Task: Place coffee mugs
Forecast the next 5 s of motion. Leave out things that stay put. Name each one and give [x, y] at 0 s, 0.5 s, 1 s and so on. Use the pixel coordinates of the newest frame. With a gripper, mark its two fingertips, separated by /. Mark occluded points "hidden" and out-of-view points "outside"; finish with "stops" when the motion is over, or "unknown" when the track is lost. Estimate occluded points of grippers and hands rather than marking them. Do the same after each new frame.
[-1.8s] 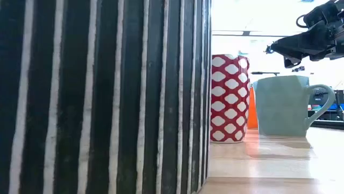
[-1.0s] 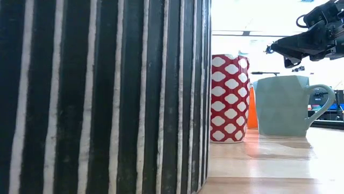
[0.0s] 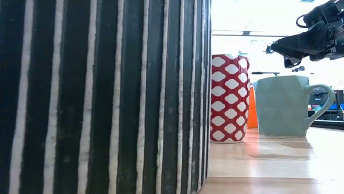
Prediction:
robot's left gripper: outside outside outside outside outside outside outside outside outside outside [175, 13]/[179, 6]
robot's right gripper: [277, 44]/[272, 48] [277, 44]/[272, 48] [277, 44]/[272, 48] [277, 44]/[272, 48] [267, 37]/[264, 44] [267, 27]/[264, 34] [267, 33]/[264, 39] [270, 26]/[267, 33] [278, 3]/[270, 17] [271, 13]/[267, 23] [273, 32]/[271, 39]

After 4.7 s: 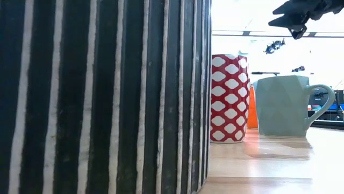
robot's left gripper: outside [188, 20]/[192, 14] [203, 47]/[207, 45] [198, 73]/[202, 73] [195, 80]/[198, 80] [198, 79]/[202, 79] [201, 83]/[201, 83] [197, 63]/[197, 63] [166, 59]/[166, 59] [171, 63]/[171, 63] [180, 74]/[180, 74]
robot's right gripper: [271, 16]/[268, 25] [275, 40]/[274, 47] [286, 52]/[286, 58] stops

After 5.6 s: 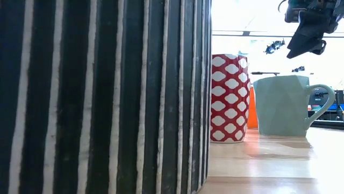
orange mug: [255, 107] [255, 107] [255, 107] [255, 107] [255, 107] [253, 107] [250, 107] [247, 107] hidden hidden hidden
robot's left gripper: [185, 72]/[187, 72] [181, 51]/[183, 49] [126, 24]/[125, 20] [88, 17]/[87, 11] [90, 21]/[91, 17] [94, 21]/[95, 16] stops
robot's right gripper: [288, 50]/[288, 58] [285, 52]/[285, 59] [263, 50]/[262, 53] [255, 63]/[256, 65] [267, 90]/[271, 89] [270, 100]/[273, 99] [259, 101]/[261, 102] [247, 94]/[248, 96] [230, 97]/[232, 99] [214, 86]/[216, 88] [229, 87]/[230, 88]

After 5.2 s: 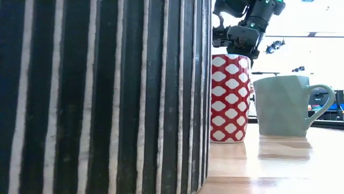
robot's left gripper: [96, 21]/[97, 18] [96, 21]/[97, 18] [96, 21]/[97, 18] [95, 21]/[95, 17] [24, 4]/outside outside outside outside outside outside outside
robot's right gripper: [227, 85]/[228, 87] [206, 81]/[208, 85] [203, 40]/[204, 44] [289, 47]/[287, 51] [276, 45]/[275, 51] [272, 46]/[272, 52] [272, 46]/[272, 52] [274, 46]/[274, 53] [275, 49]/[275, 55] [278, 50]/[277, 56] [281, 57]/[281, 63]

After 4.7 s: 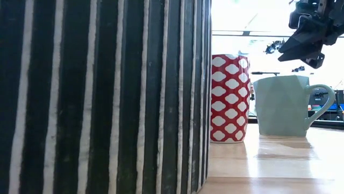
robot's left gripper: outside outside outside [113, 35]/[113, 35] [120, 70]/[120, 70] [112, 78]/[112, 78] [113, 83]/[113, 83] [114, 83]/[115, 83] [124, 63]/[126, 62] [139, 75]/[141, 74] [129, 78]/[130, 78]
robot's right gripper: [279, 53]/[279, 59] [282, 59]/[282, 65] [280, 60]/[280, 65] [279, 60]/[280, 65] [281, 60]/[281, 65] [282, 60]/[282, 65] [282, 60]/[282, 65] [283, 60]/[283, 65] [284, 61]/[283, 66] [286, 60]/[286, 66] [288, 60]/[287, 66]

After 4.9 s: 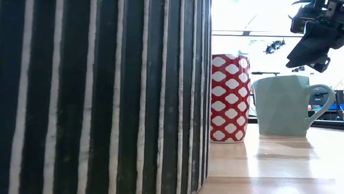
robot's left gripper: [130, 78]/[132, 78] [129, 77]/[130, 78] [125, 30]/[125, 27] [80, 9]/[77, 4] [71, 39]/[68, 35] [65, 46]/[62, 43] [42, 35]/[38, 33] outside [38, 16]/[34, 11] [51, 33]/[45, 28] [67, 51]/[62, 47]
robot's right gripper: [288, 60]/[287, 66] [288, 60]/[288, 66] [289, 60]/[288, 66] [286, 57]/[285, 63] [288, 58]/[287, 64] [287, 57]/[286, 63] [279, 65]/[278, 68] [274, 62]/[275, 66] [273, 77]/[274, 79] [268, 74]/[269, 76] [268, 74]/[269, 76]

